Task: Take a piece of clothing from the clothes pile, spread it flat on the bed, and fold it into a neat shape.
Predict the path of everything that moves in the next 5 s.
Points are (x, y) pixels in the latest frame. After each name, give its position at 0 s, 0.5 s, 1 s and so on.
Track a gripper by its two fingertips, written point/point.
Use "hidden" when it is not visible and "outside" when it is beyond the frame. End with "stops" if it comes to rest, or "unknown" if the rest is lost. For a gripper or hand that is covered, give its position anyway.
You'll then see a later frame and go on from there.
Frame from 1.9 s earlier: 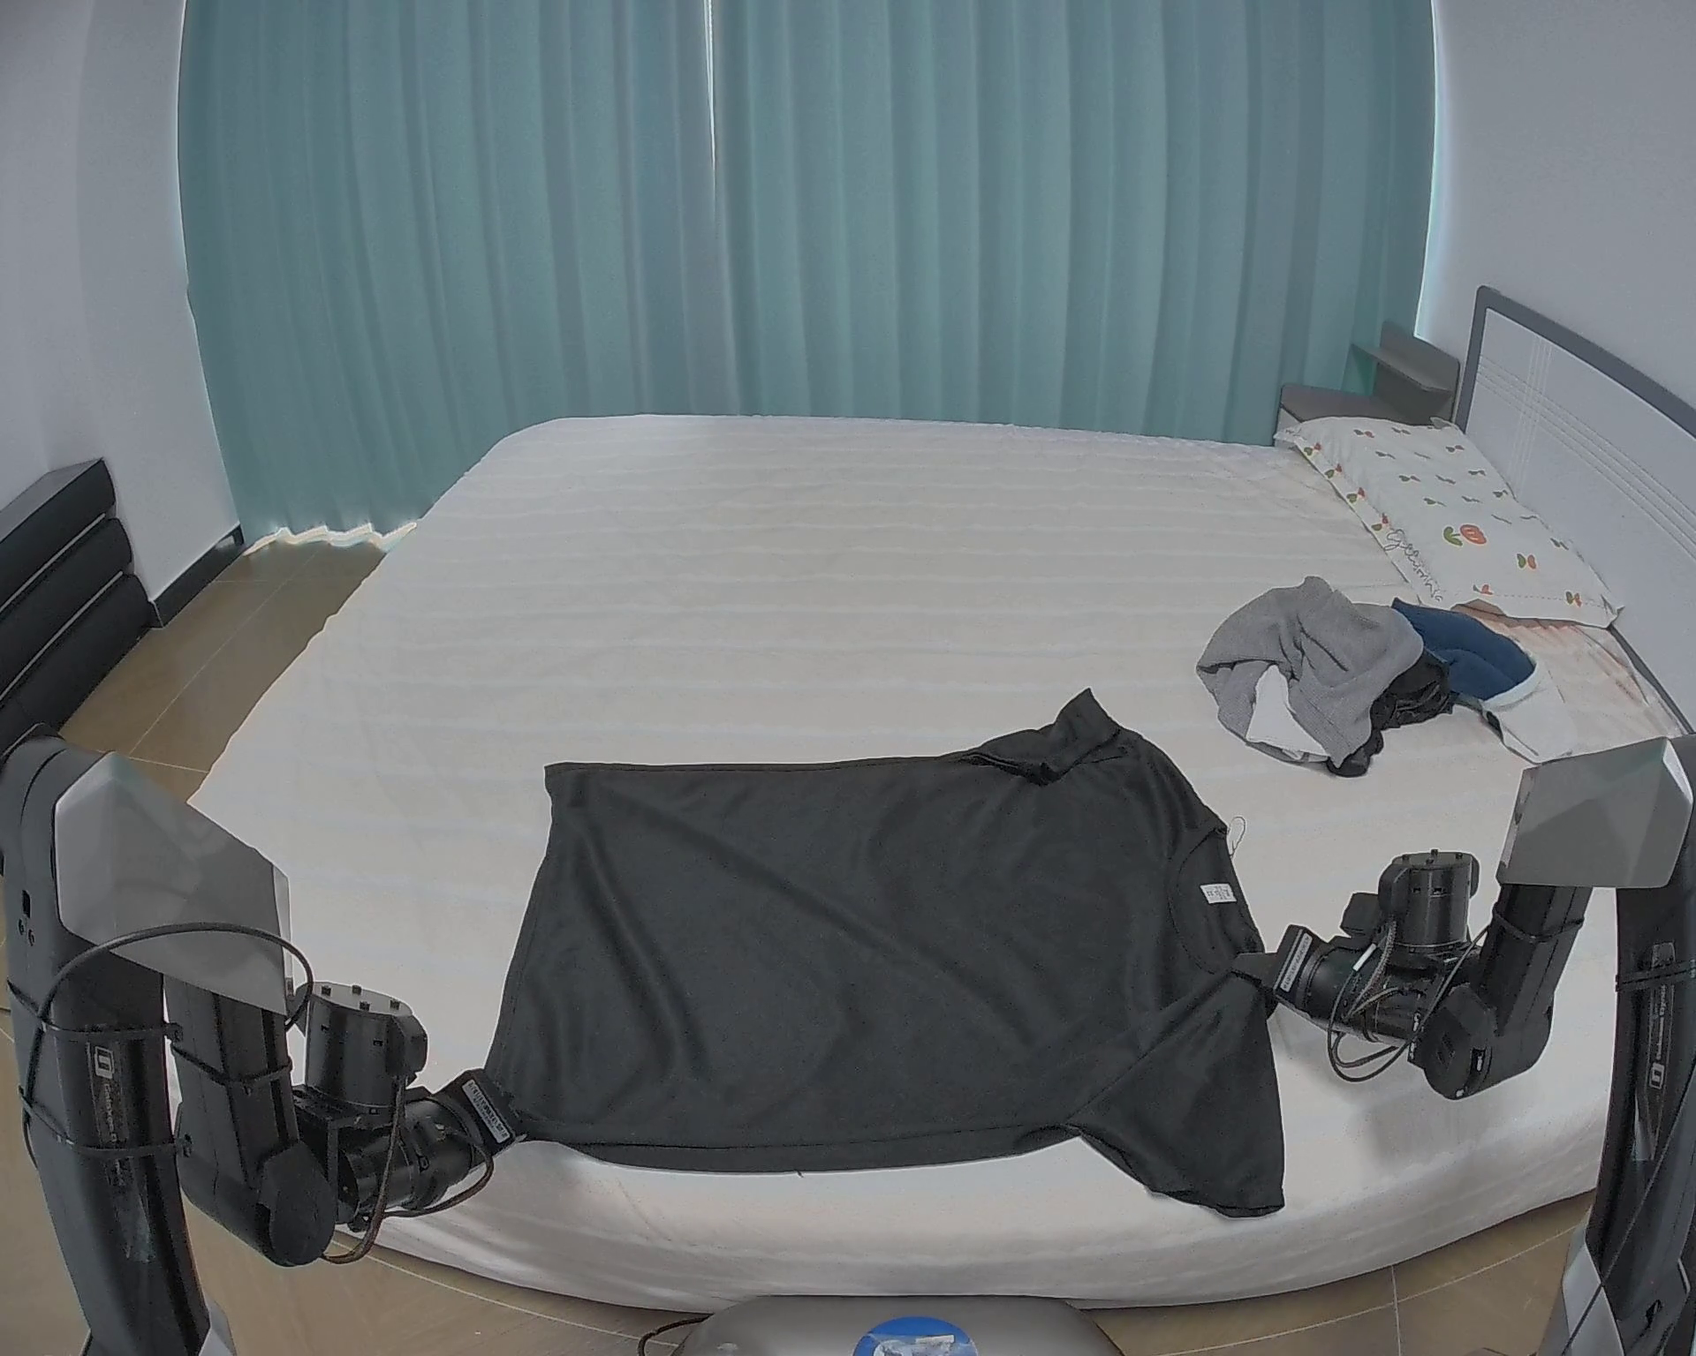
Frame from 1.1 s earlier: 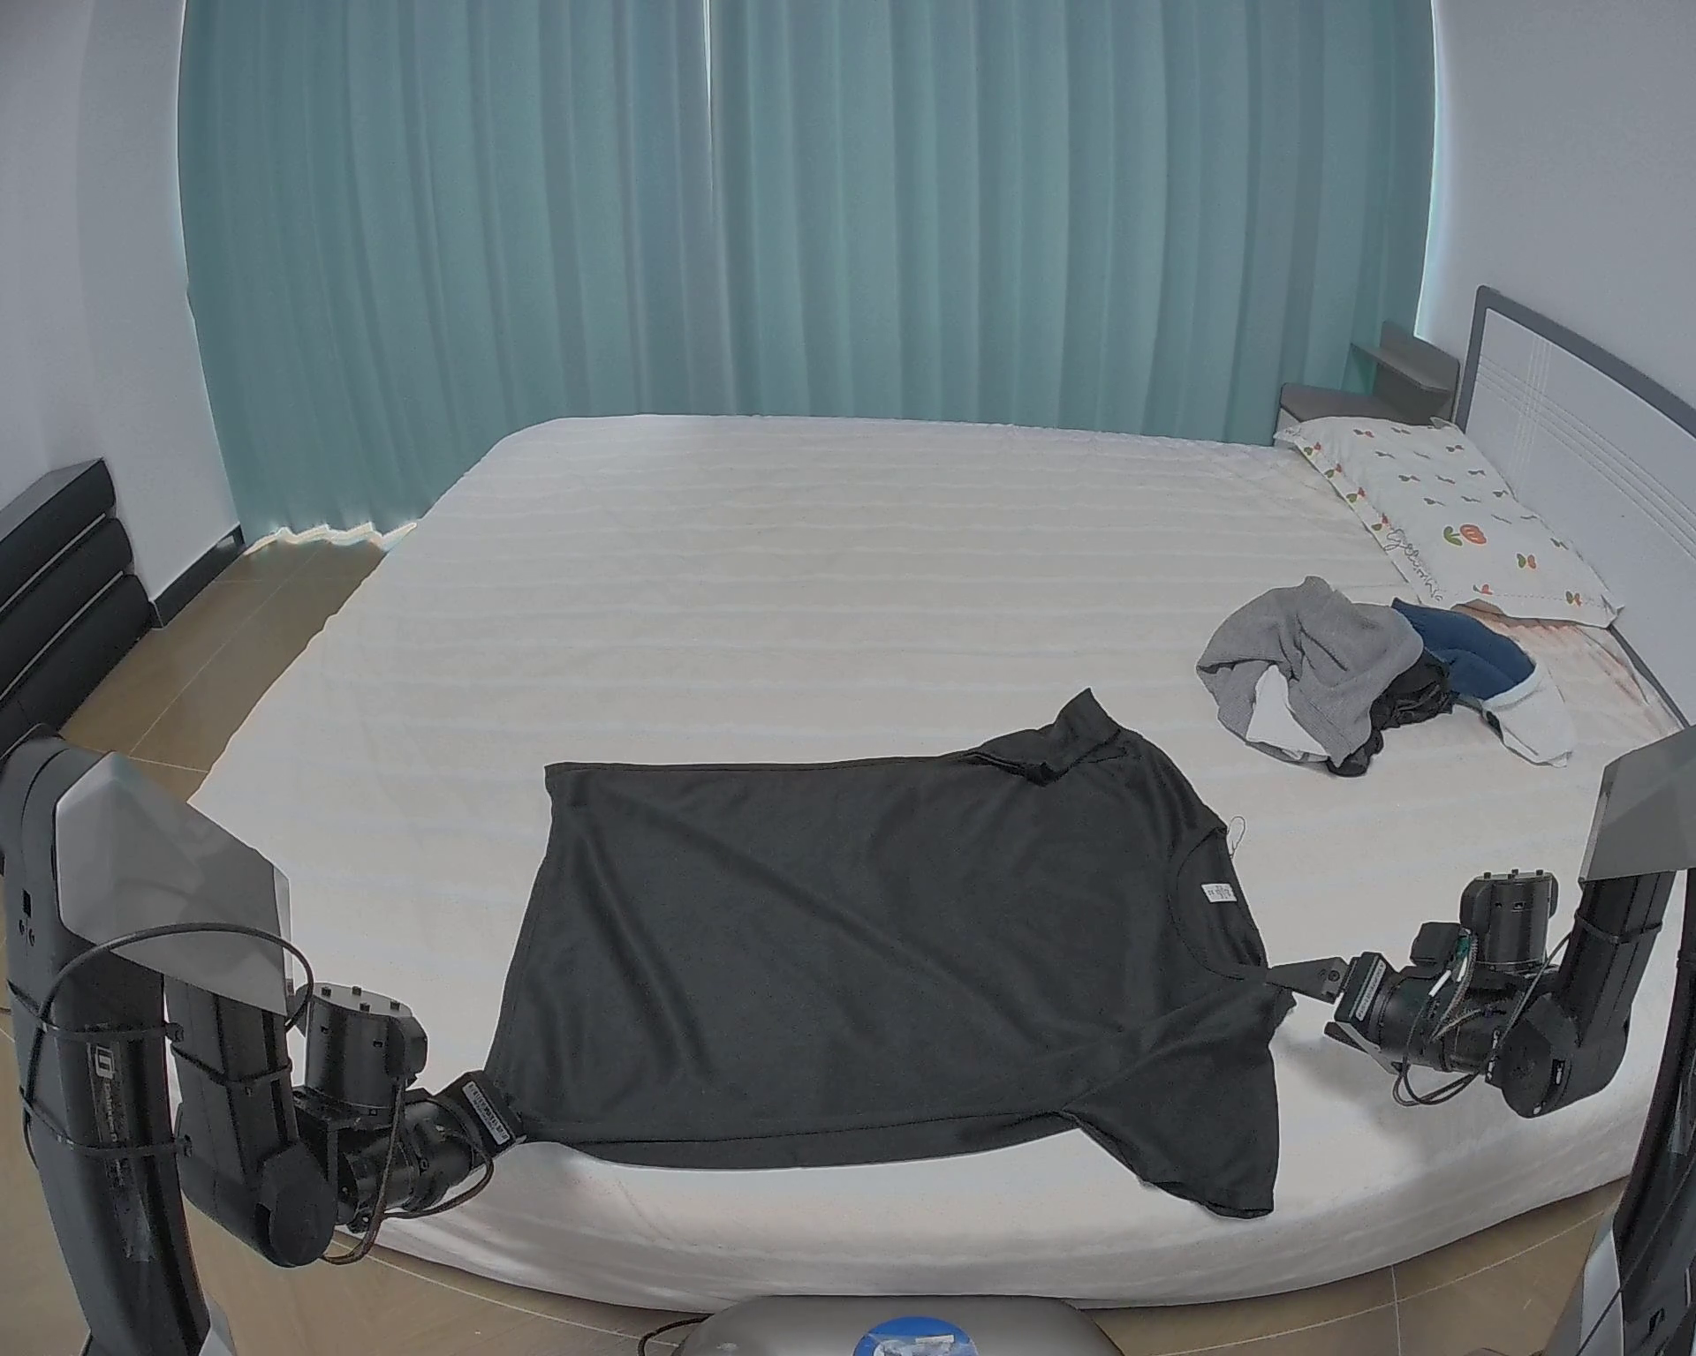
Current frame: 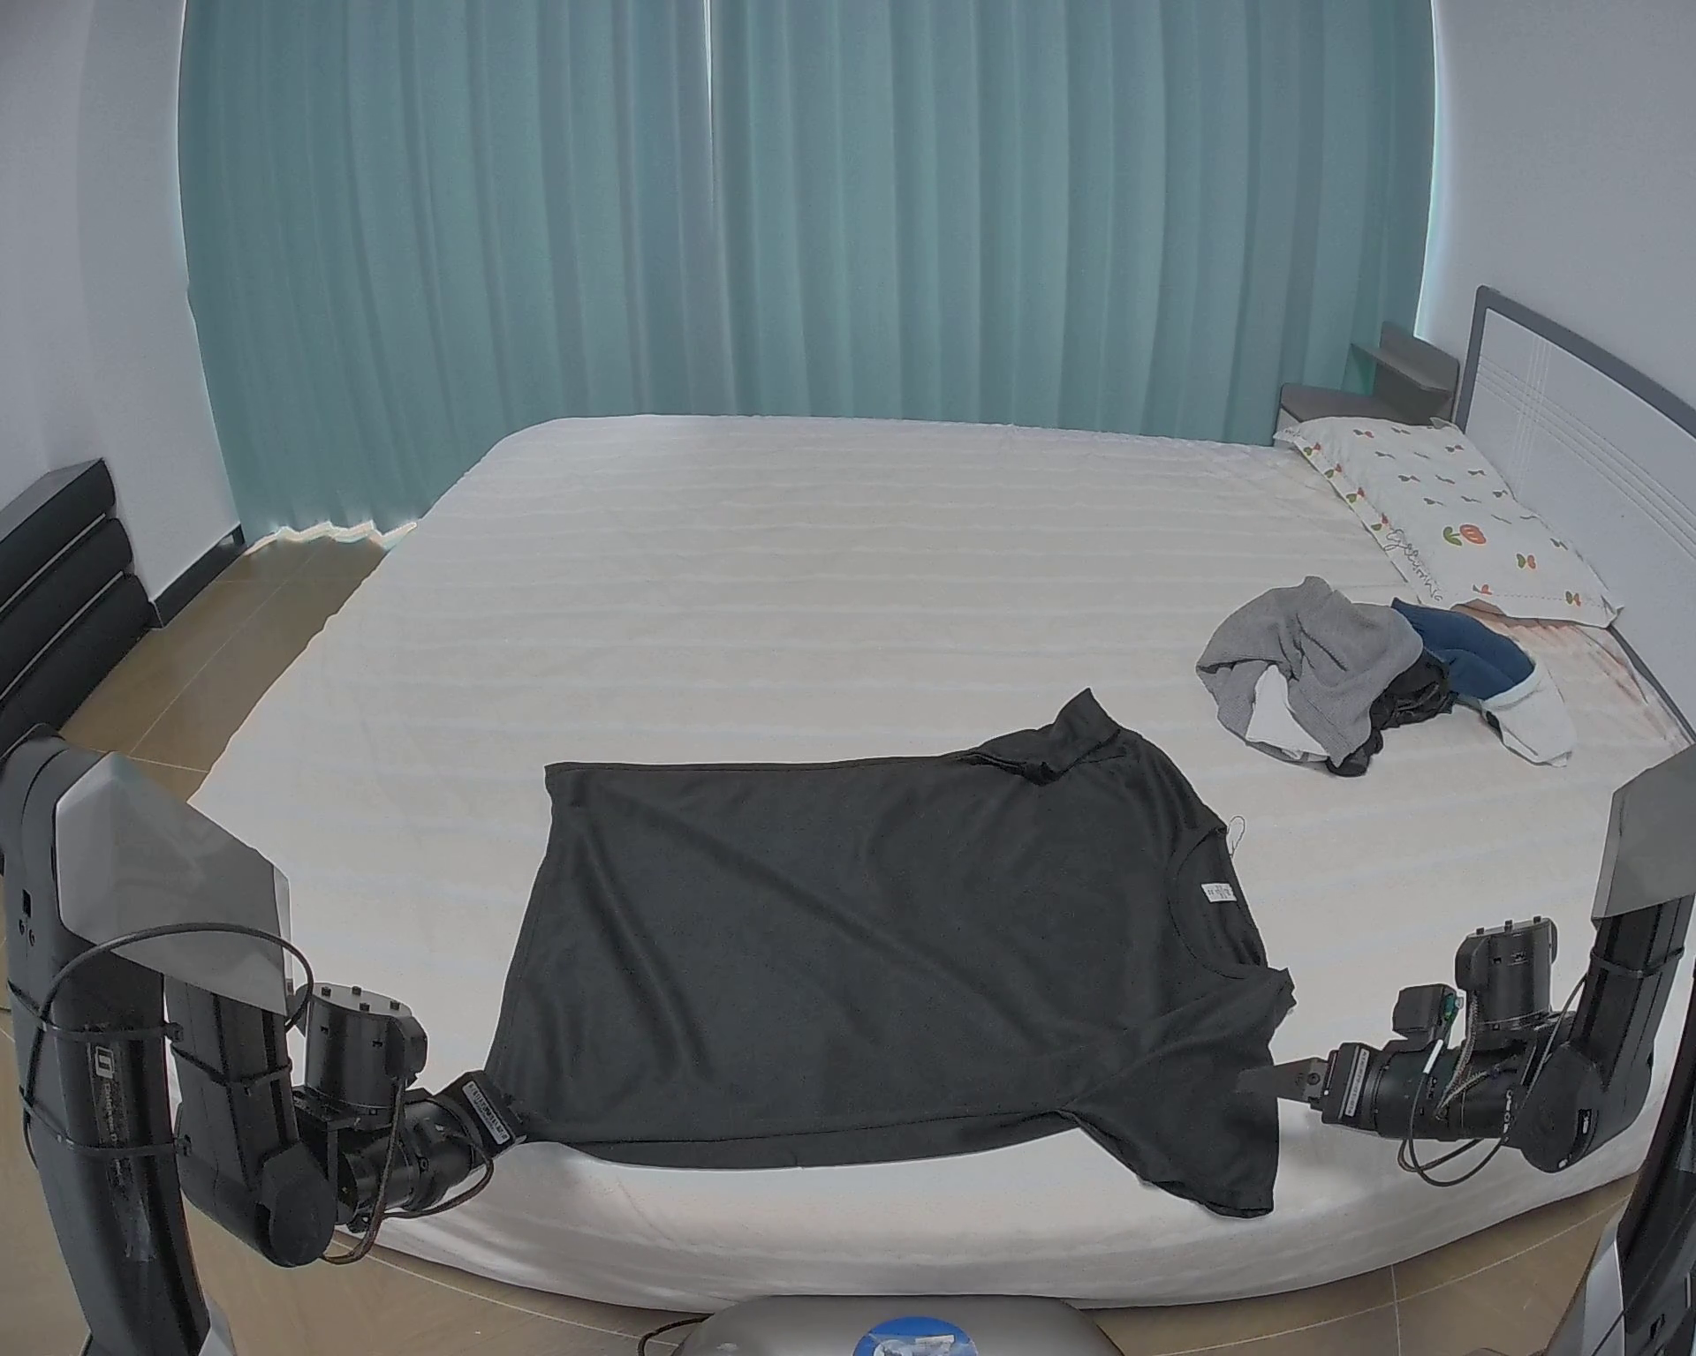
black T-shirt: (901, 953) (901, 953) (901, 953) (901, 953) (902, 953) (903, 953) (906, 959) (906, 980) (905, 1005) (903, 1017) (902, 1000)
robot's left gripper: (507, 1122)/(512, 1118) (507, 1122)/(512, 1118) (507, 1123)/(512, 1120) (507, 1123)/(512, 1119) (507, 1123)/(512, 1119) (502, 1116)/(507, 1112) (473, 1113)/(479, 1110) (449, 1137)/(455, 1136) (470, 1186)/(476, 1185) (445, 1235)/(452, 1235) (444, 1177)/(451, 1176)
robot's right gripper: (1245, 1076)/(1317, 1098) (1240, 1102)/(1314, 1119) (1232, 1099)/(1306, 1117) (1216, 1081)/(1289, 1103) (1219, 1089)/(1266, 1101) (1277, 1095)/(1282, 1096) (1303, 1135)/(1307, 1135) (1316, 1186)/(1320, 1186) (1348, 1193)/(1353, 1193) (1357, 1223)/(1362, 1223) (1370, 1188)/(1375, 1187)

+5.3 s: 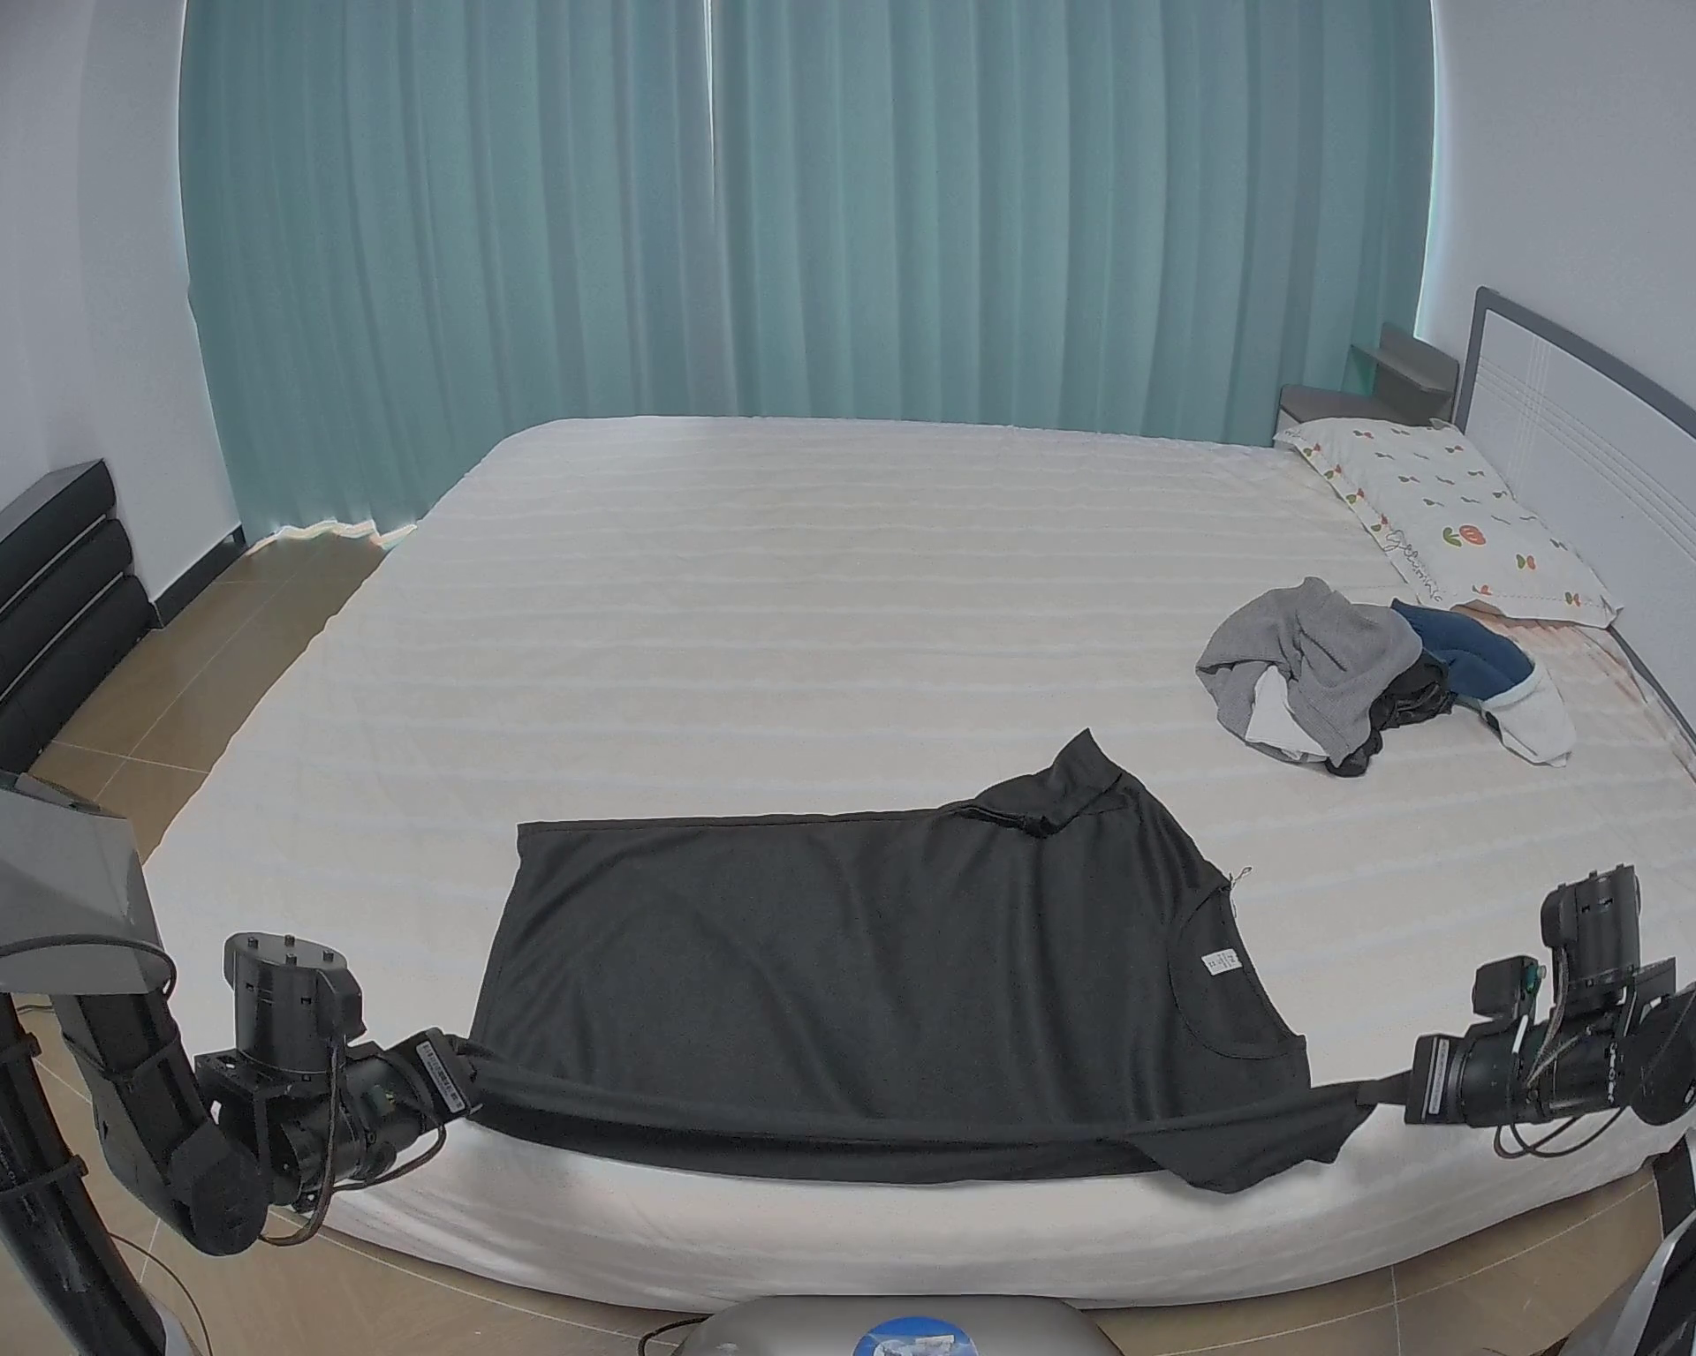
robot's left gripper: (456, 1061)/(463, 1058) (458, 1044)/(464, 1041) (446, 1054)/(452, 1051) (473, 1011)/(478, 1007) (506, 997)/(511, 994) (467, 1021)/(546, 956) (454, 1033)/(521, 956) stops
robot's right gripper: (1365, 1068)/(1370, 1068) (1345, 1007)/(1349, 1008) (1347, 1020)/(1351, 1021) (1312, 973)/(1316, 974) (1264, 949)/(1269, 951) (1215, 915)/(1289, 965) (1167, 971)/(1236, 1050) (1135, 992)/(1212, 1062) (1183, 1021)/(1188, 1026) (1196, 1037)/(1200, 1041) (1185, 1045)/(1216, 1070)

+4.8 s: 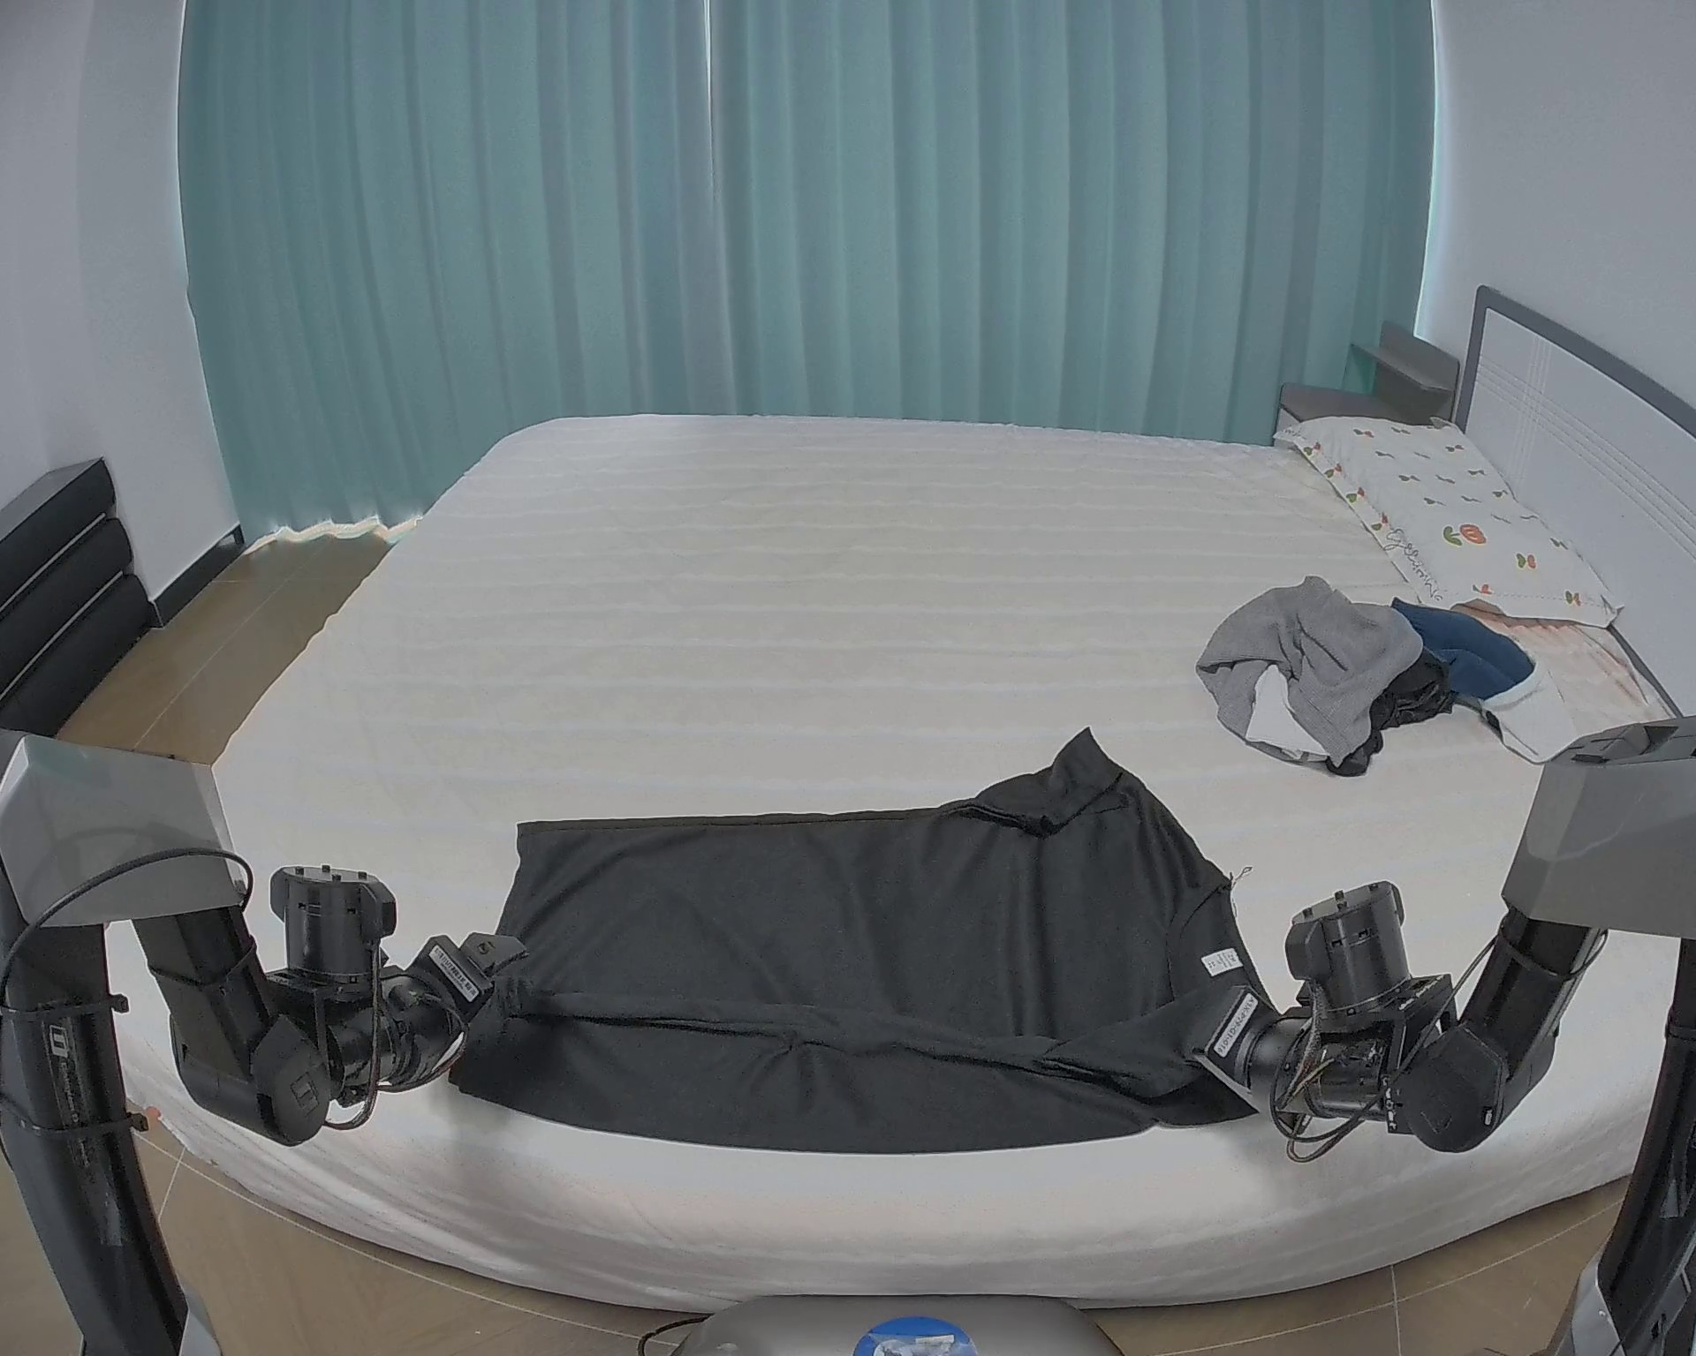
robot's left gripper: (453, 1032)/(518, 952) (454, 1030)/(519, 950) (469, 1008)/(540, 935) (498, 1005)/(550, 957) (488, 985)/(492, 981) (484, 987)/(488, 983) (461, 966)/(465, 962) (454, 965)/(458, 961) (475, 962)/(479, 958) stops
robot's right gripper: (1197, 1044)/(1201, 1048) (1177, 1030)/(1260, 1097) (1245, 921)/(1314, 994) (1219, 906)/(1287, 973) (1191, 948)/(1264, 1002) (1223, 978)/(1228, 982) (1266, 929)/(1270, 933) (1275, 927)/(1278, 931) (1234, 924)/(1237, 928) (1210, 887)/(1263, 962) (1165, 935)/(1223, 1018)

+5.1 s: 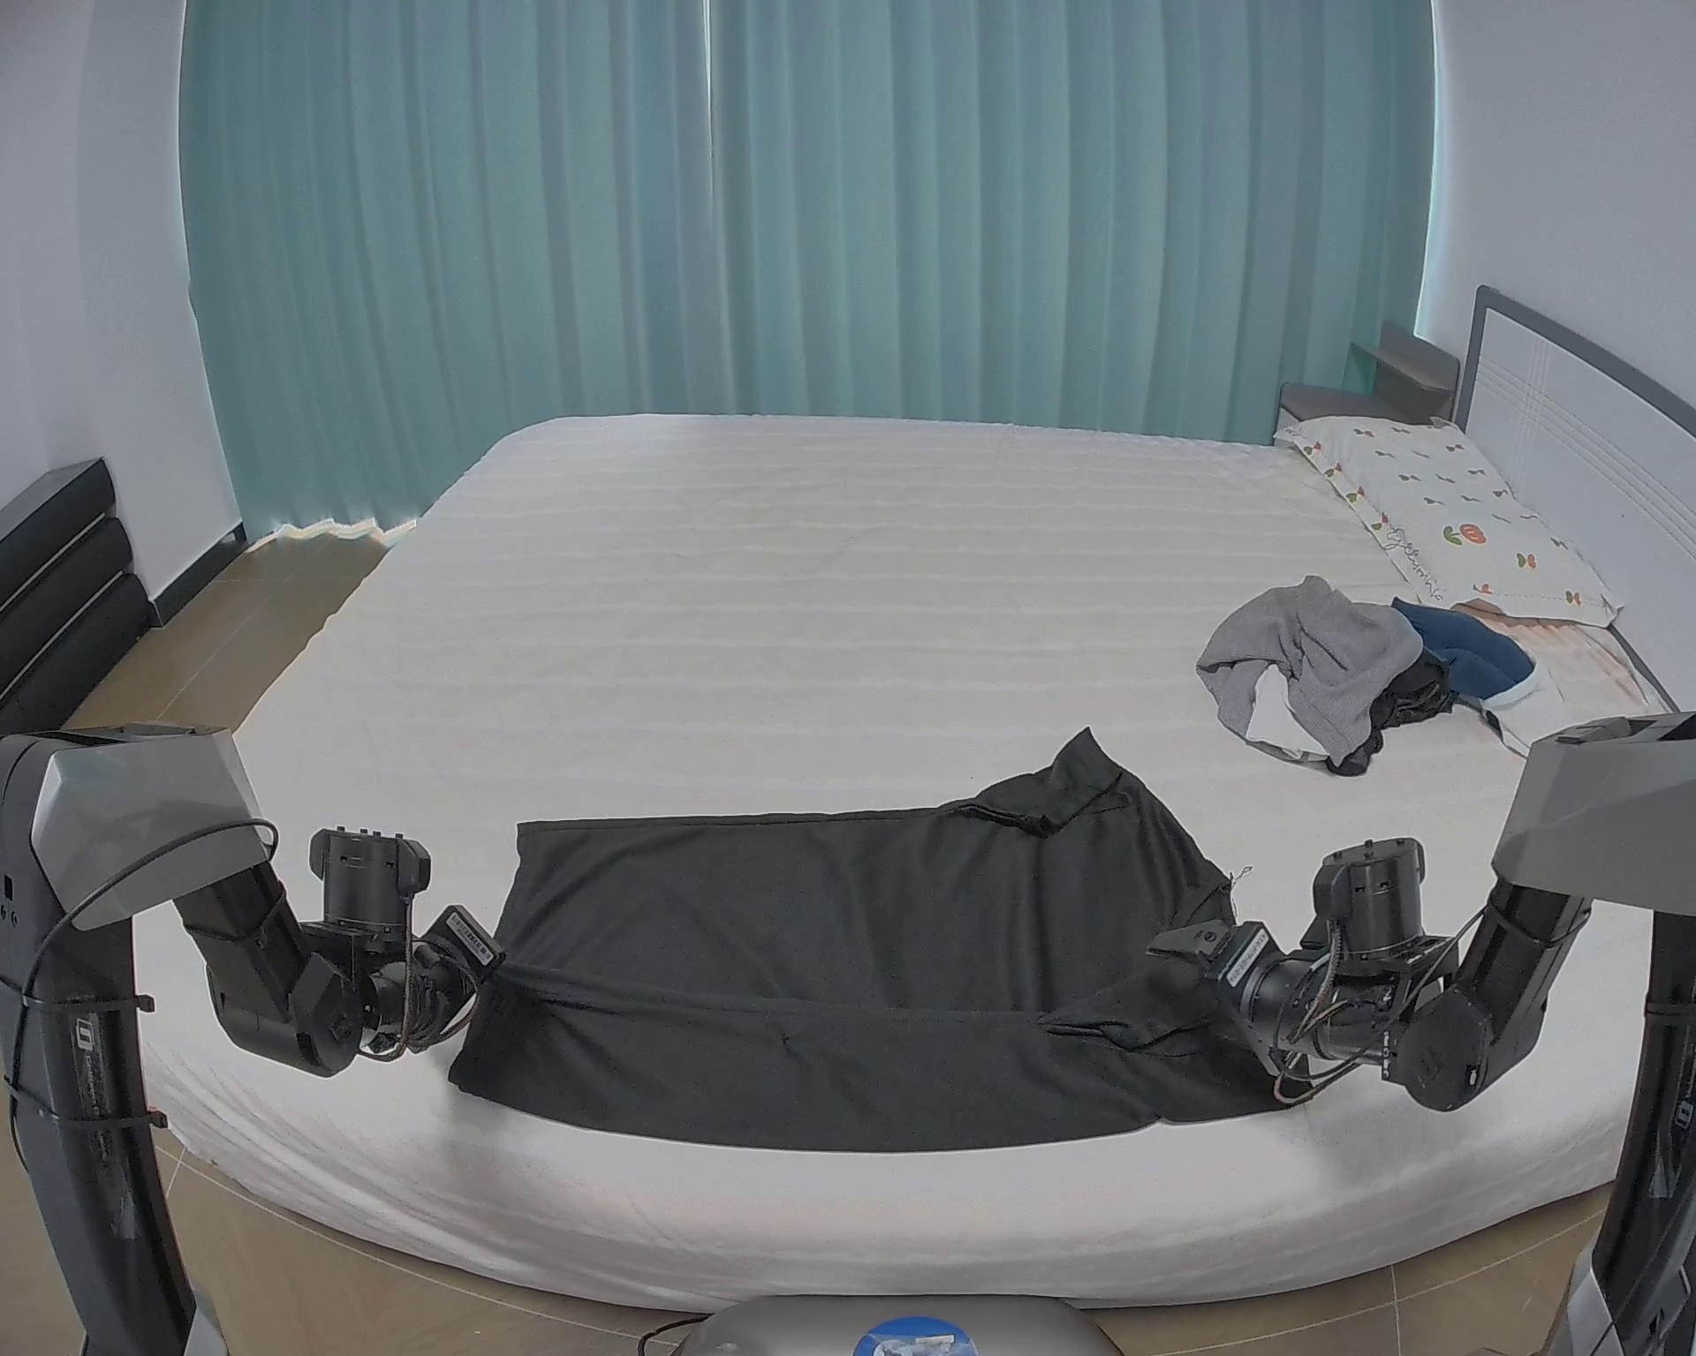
robot's right gripper: (1151, 941)/(1212, 1022) (1143, 962)/(1178, 1004) (1175, 975)/(1179, 979) (1184, 1027)/(1188, 1031) (1158, 1020)/(1239, 1089) (1195, 947)/(1269, 1015) (1182, 955)/(1230, 998) (1239, 938)/(1243, 942) (1246, 933)/(1250, 938) (1223, 873)/(1282, 945) (1238, 840)/(1279, 932)

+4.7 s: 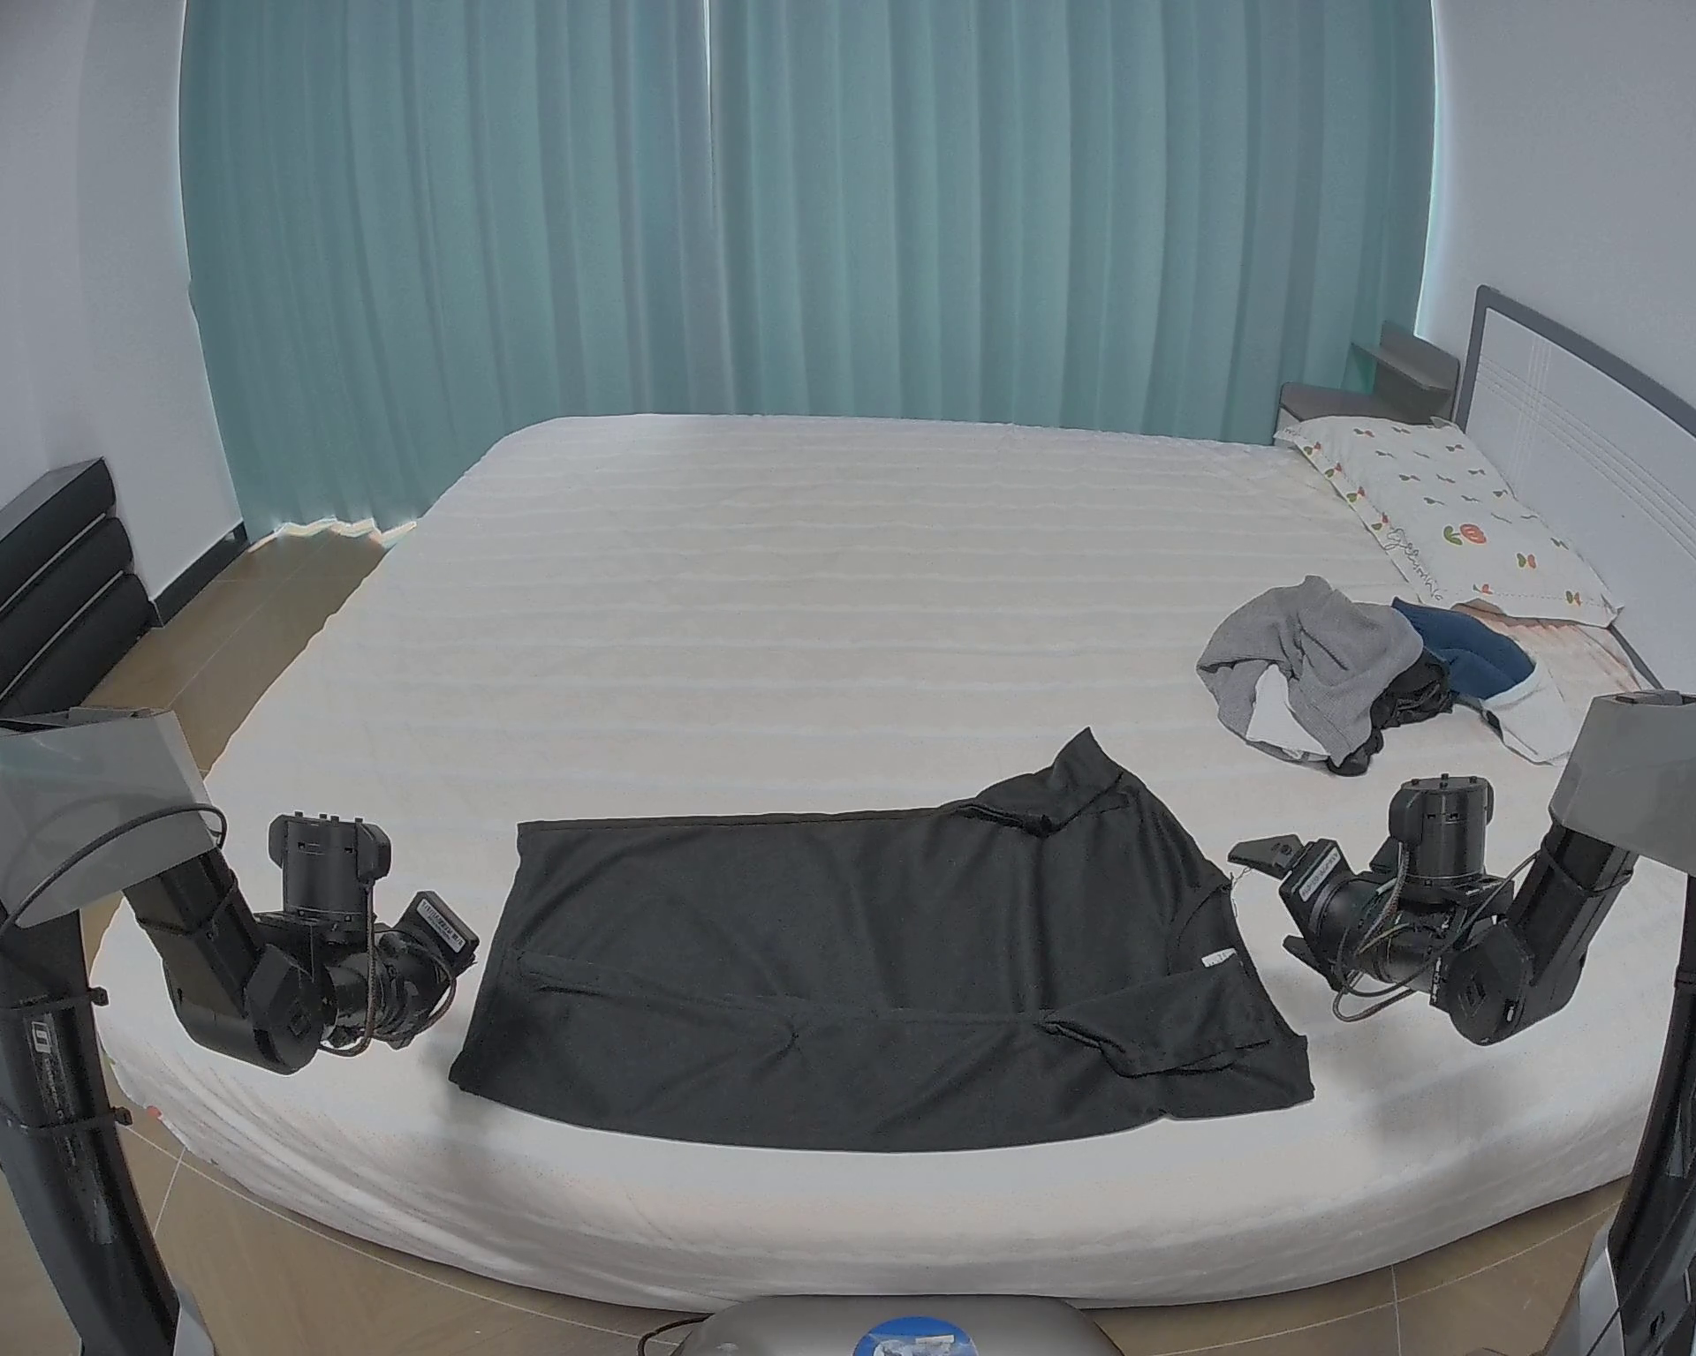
robot's left gripper: (467, 962)/(470, 957) (477, 962)/(481, 957) (485, 960)/(488, 955) (462, 986)/(511, 919) (452, 980)/(513, 890) (451, 981)/(512, 891) (458, 949)/(518, 858) (478, 857)/(535, 772) (494, 840)/(563, 777) (513, 861)/(584, 802) (525, 847)/(571, 807)
robot's right gripper: (1241, 836)/(1288, 925) (1233, 847)/(1275, 939) (1224, 858)/(1267, 949) (1223, 858)/(1267, 950) (1217, 861)/(1261, 952) (1217, 860)/(1261, 951) (1218, 858)/(1262, 949) (1219, 857)/(1261, 949) (1212, 871)/(1251, 962) stops

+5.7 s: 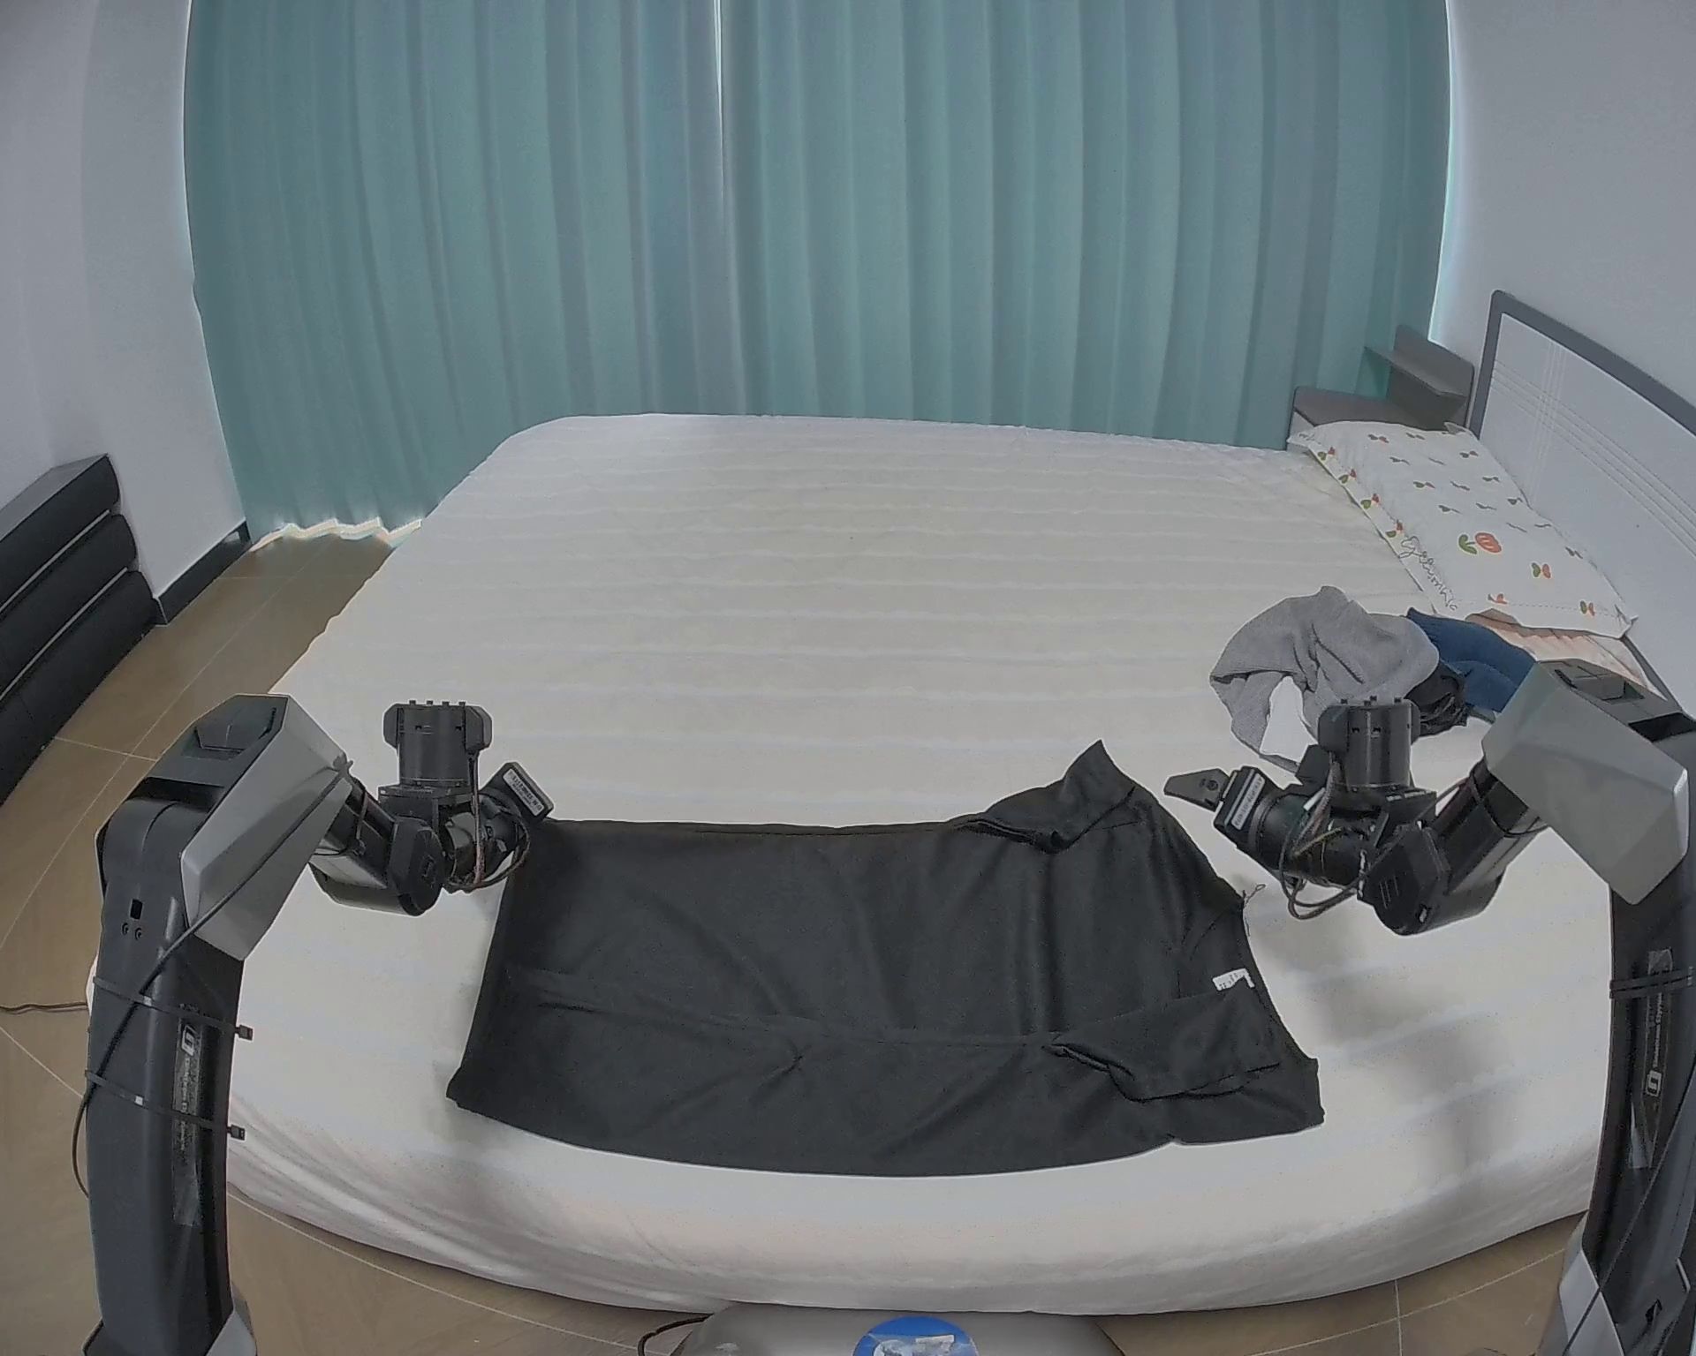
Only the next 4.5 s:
black T-shirt: (896, 983) (896, 983) (896, 982) (896, 980) (888, 967) (882, 959) (881, 957) (880, 965) (893, 1014) (896, 1031)
robot's left gripper: (521, 819)/(525, 815) (513, 820)/(517, 816) (512, 823)/(516, 819) (502, 811)/(506, 807) (476, 811)/(481, 807) (471, 789)/(476, 785) (466, 783)/(471, 778) (458, 799)/(462, 795) (448, 902)/(453, 899) (466, 987)/(473, 985)
robot's right gripper: (1168, 770)/(1239, 825) (1125, 767)/(1199, 808) (1143, 790)/(1156, 798) (1165, 779)/(1169, 782) (1200, 754)/(1204, 757) (1214, 744)/(1218, 747) (1210, 733)/(1214, 737) (1218, 763)/(1221, 767) (1241, 879)/(1245, 881) (1237, 954)/(1242, 955)

